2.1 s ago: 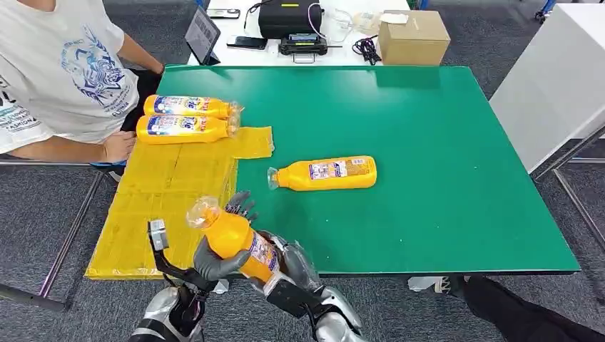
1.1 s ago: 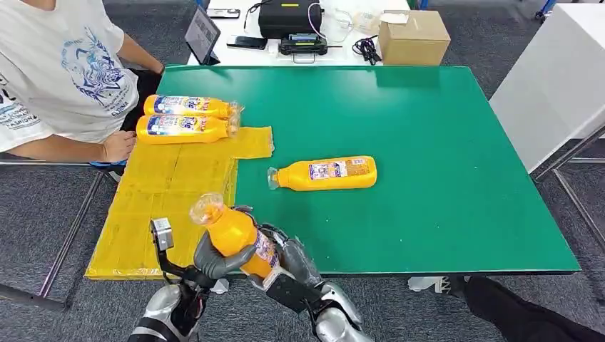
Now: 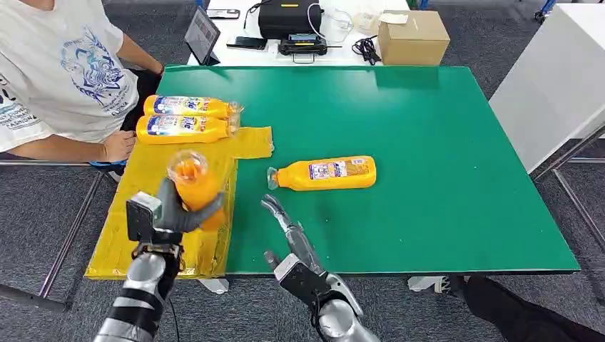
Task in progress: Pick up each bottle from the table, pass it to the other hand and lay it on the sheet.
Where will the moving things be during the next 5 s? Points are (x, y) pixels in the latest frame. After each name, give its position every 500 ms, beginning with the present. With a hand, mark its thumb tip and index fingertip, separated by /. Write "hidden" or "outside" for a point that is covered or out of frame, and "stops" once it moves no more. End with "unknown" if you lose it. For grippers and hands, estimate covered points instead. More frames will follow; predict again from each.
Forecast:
orange detergent bottle: (199, 192) (166, 153) (177, 192) (182, 199) (185, 205) (187, 209) (188, 213) (187, 216) (183, 214) (182, 206) (172, 167)
orange detergent bottle: (324, 174) (324, 174) (324, 174) (324, 174) (324, 174) (328, 195) (333, 223) (335, 233) stops
left robot hand: (223, 197)/(181, 172) (196, 162)/(180, 123) (201, 200)/(202, 165) (208, 211)/(212, 177) (213, 221)/(219, 189) (217, 222)/(220, 186) (221, 221)/(219, 179) (206, 200)/(203, 167) (182, 181)/(167, 152) (185, 178)/(133, 131) (184, 182)/(131, 136)
right robot hand: (268, 254)/(264, 199) (326, 231)/(342, 147) (338, 228)/(362, 142) (302, 224)/(357, 143) (290, 222)/(349, 147) (285, 222)/(340, 149) (281, 221)/(331, 152) (276, 223)/(324, 156) (279, 226)/(322, 161) (302, 233)/(324, 175) (328, 240)/(343, 197)
person's right hand: (132, 133)/(135, 141) (130, 132)/(133, 140) (130, 119)/(134, 128) (199, 105)/(215, 94) (288, 158)/(311, 155) (301, 161)/(324, 158) (293, 147)/(315, 140) (205, 72)/(221, 59) (120, 83)/(124, 93) (128, 120)/(127, 131) (127, 144)/(124, 164)

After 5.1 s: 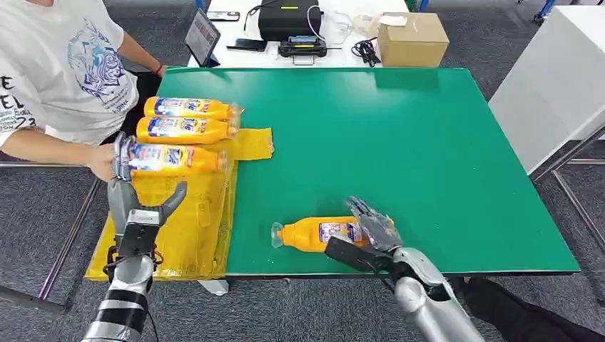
orange detergent bottle: (336, 233) (346, 232) (358, 230) (365, 234) (351, 222) (338, 200) (345, 200) (313, 211) (251, 236) (241, 244) (237, 249)
left robot hand: (183, 183)/(130, 137) (205, 188)/(159, 137) (215, 187)/(171, 137) (220, 186)/(177, 136) (227, 193)/(186, 141) (240, 213)/(210, 159) (246, 236)/(231, 180) (244, 248)/(234, 194) (243, 255)/(230, 208) (244, 259)/(240, 204) (244, 261)/(245, 206)
right robot hand: (333, 242)/(347, 201) (357, 246)/(359, 206) (370, 246)/(375, 212) (381, 251)/(384, 221) (370, 248)/(376, 210) (353, 240)/(373, 193) (348, 244)/(380, 200) (317, 258)/(344, 216) (263, 282)/(281, 235) (257, 292)/(270, 240) (256, 298)/(263, 243)
person's right hand: (127, 149)/(123, 170) (132, 141)/(134, 161) (136, 139)/(132, 159) (134, 142)/(130, 161) stops

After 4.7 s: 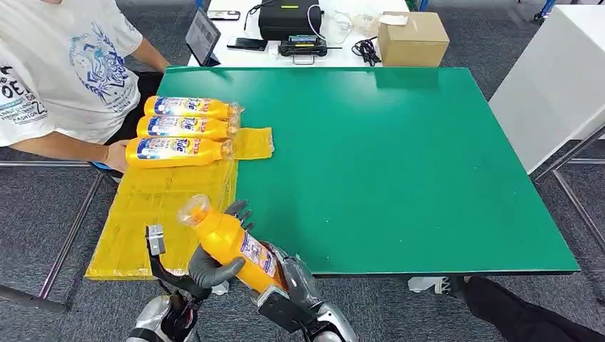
orange detergent bottle: (237, 248) (237, 250) (237, 253) (230, 247) (196, 209) (163, 170) (149, 169) (156, 201) (158, 206) stops
left robot hand: (244, 260)/(245, 201) (244, 262)/(245, 209) (245, 265)/(245, 217) (240, 259)/(239, 216) (215, 221)/(203, 178) (190, 183)/(168, 140) (177, 186)/(170, 144) (183, 215)/(186, 181) (185, 220)/(187, 188) (194, 225)/(194, 177) (196, 231)/(195, 176)
right robot hand: (256, 298)/(266, 243) (255, 299)/(261, 242) (254, 300)/(257, 242) (258, 297)/(259, 236) (283, 275)/(289, 210) (308, 253)/(319, 183) (298, 241)/(336, 166) (280, 242)/(331, 165) (272, 246)/(321, 168) (265, 248)/(309, 173) (274, 239)/(320, 174)
person's right hand: (131, 142)/(129, 162) (131, 142)/(129, 162) (131, 142)/(129, 162) (131, 142)/(128, 161) (131, 141)/(128, 161) (131, 141)/(128, 160) (134, 136)/(129, 153) (137, 130)/(132, 147) (123, 84)/(135, 97) (133, 70)/(139, 86) (187, 55)/(197, 44)

